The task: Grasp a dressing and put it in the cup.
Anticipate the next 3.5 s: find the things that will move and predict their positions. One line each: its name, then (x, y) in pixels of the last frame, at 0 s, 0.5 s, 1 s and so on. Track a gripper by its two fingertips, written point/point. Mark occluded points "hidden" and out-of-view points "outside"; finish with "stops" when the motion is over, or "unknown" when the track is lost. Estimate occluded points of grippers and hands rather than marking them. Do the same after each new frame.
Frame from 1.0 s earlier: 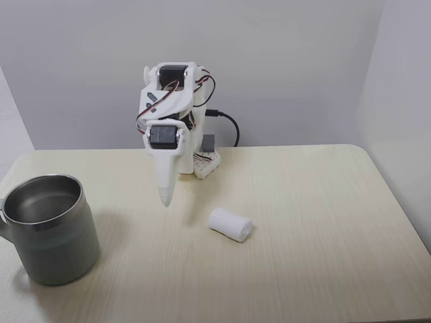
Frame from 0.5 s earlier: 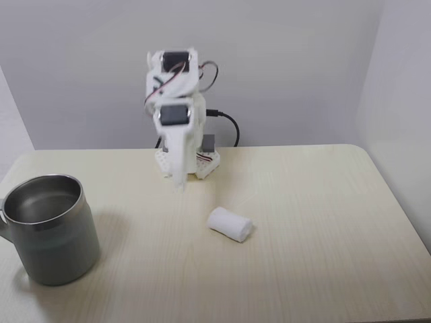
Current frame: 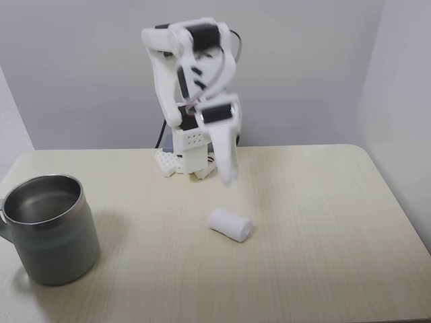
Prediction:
white rolled gauze dressing: (230, 225) (230, 225) (228, 225) (227, 224) (215, 206) (189, 165) (74, 142) (32, 168)
white robot gripper: (228, 186)/(222, 174) (236, 248)/(228, 215) (233, 249)/(227, 220) (229, 235)/(227, 222) (217, 218)/(215, 206) (191, 174)/(191, 166) (69, 156)/(79, 148) (24, 180)/(38, 171)

